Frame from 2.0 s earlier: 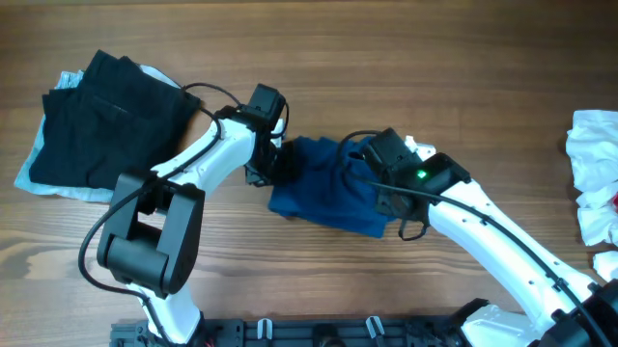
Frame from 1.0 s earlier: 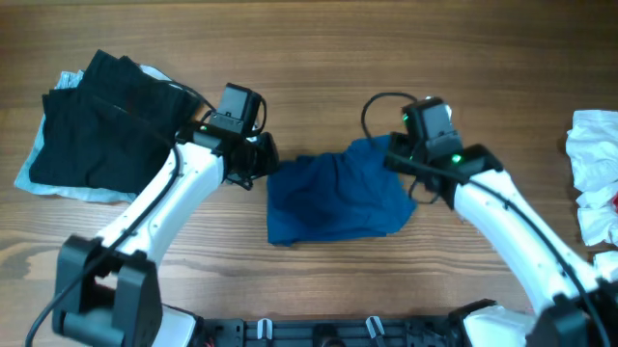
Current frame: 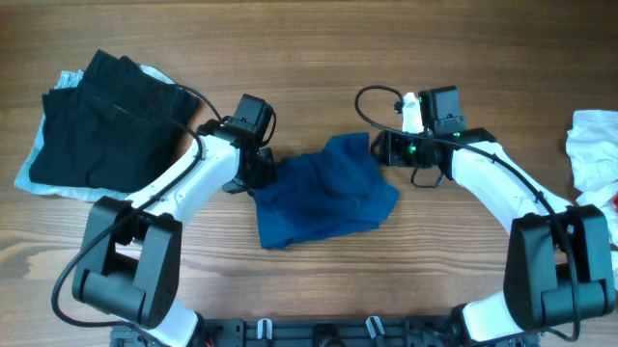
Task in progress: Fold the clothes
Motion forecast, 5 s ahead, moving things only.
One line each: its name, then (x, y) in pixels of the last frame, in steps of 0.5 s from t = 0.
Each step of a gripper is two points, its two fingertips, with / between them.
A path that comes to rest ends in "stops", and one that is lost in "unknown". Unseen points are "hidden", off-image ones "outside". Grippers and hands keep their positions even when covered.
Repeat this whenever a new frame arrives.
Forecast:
blue garment: (324, 194) (324, 194) (324, 194) (313, 194) (311, 194) (311, 194) (312, 195) (307, 197) (304, 197) stops
robot's left gripper: (257, 182)/(258, 182) (257, 182)/(258, 182) (257, 182)/(258, 182) (244, 192)/(244, 192) (243, 193)/(243, 192) (243, 192)/(243, 192) (244, 192)/(245, 191) (236, 200)/(237, 200) stops
robot's right gripper: (370, 147)/(394, 147) (353, 143)/(372, 141) (360, 142)/(360, 142) (389, 160)/(401, 163) (348, 137)/(370, 134) (325, 142)/(340, 136) (366, 148)/(366, 148) (403, 154)/(407, 155) (331, 207)/(349, 205) (326, 215)/(333, 215) (359, 233)/(359, 233)

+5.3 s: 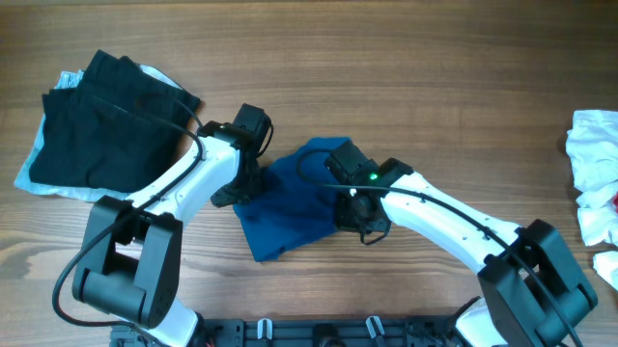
blue garment: (299, 197) (299, 197) (299, 200) (298, 204) (300, 206) (304, 207) (315, 206) (329, 204) (343, 201) stops
robot's left gripper: (236, 198)/(237, 198) (236, 197)/(237, 197) (235, 198)/(238, 197) (233, 218)/(233, 218) (244, 226)/(257, 224) (251, 179)/(267, 175) (267, 185)/(275, 184) (273, 189)/(273, 189) (281, 189)/(294, 189) (302, 211)/(315, 211) (314, 223)/(314, 223)
robot's right gripper: (349, 226)/(350, 226) (317, 225)/(335, 227) (327, 227)/(328, 227) (362, 224)/(362, 224) (378, 199)/(378, 199) (348, 209)/(361, 212) (337, 219)/(337, 219) (360, 231)/(360, 232) (384, 206)/(384, 206) stops

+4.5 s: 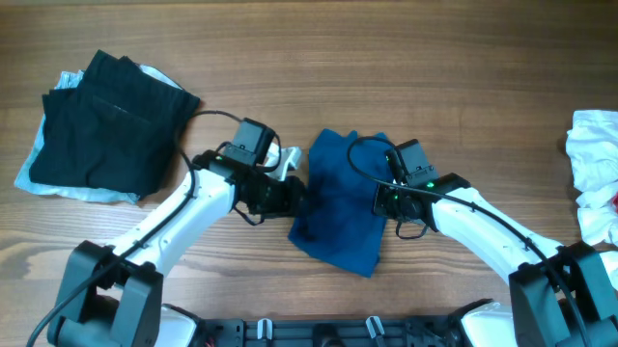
blue garment: (343, 201) (343, 201) (342, 199) (342, 199) (343, 200) (345, 201) (349, 201) (353, 201) (312, 183) (202, 139) (93, 94)
robot's left gripper: (302, 211)/(315, 211) (314, 223)/(314, 223) (282, 210)/(282, 210) (278, 196)/(278, 196) (309, 185)/(309, 186) (300, 222)/(300, 222) (278, 176)/(303, 174) (313, 167)/(339, 165) (351, 181)/(352, 181) (178, 102)/(180, 101) (66, 80)/(68, 78)
robot's right gripper: (384, 206)/(384, 206) (384, 206)/(385, 206) (385, 208)/(385, 208) (386, 210)/(389, 211) (387, 162)/(391, 163) (381, 176)/(385, 177) (394, 141)/(410, 142) (418, 151)/(445, 154) (417, 157)/(444, 161) (418, 160)/(444, 163) (419, 164)/(445, 168)

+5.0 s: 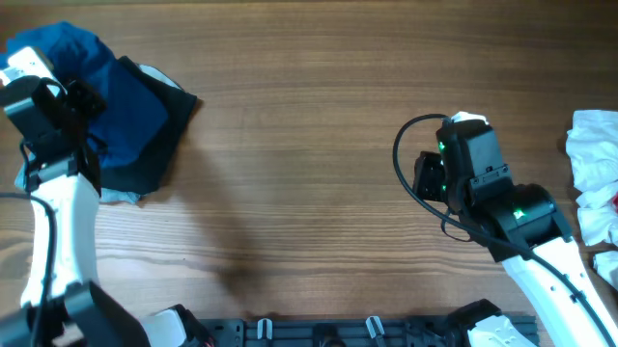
blue garment: (93, 94) (91, 105) (89, 115) stops
robot's left gripper: (66, 80)/(68, 78) outside/(24, 121) (76, 101)/(113, 73) (223, 174)/(266, 167) (162, 179)/(219, 178) (123, 204)/(184, 200) stops
robot's right gripper: (419, 164)/(445, 168) (420, 168)/(446, 172) (414, 169)/(450, 175) (373, 156)/(421, 163) (438, 169)/(493, 175) (445, 195)/(499, 203) (447, 195)/(501, 203) (455, 190)/(508, 191) (428, 181)/(479, 175) stops

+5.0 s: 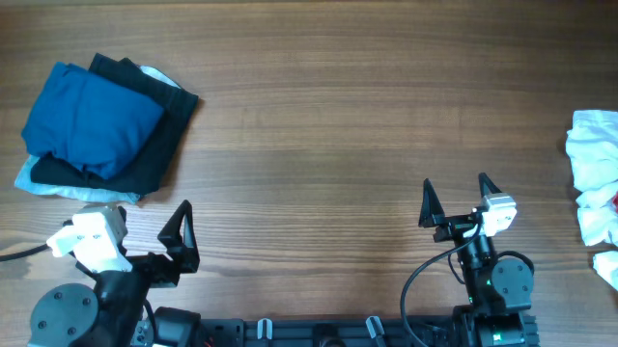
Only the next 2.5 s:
robot's left gripper: (124, 205)/(185, 200) (119, 235)/(173, 218) (144, 181)/(192, 174) (153, 189)/(198, 180) stops

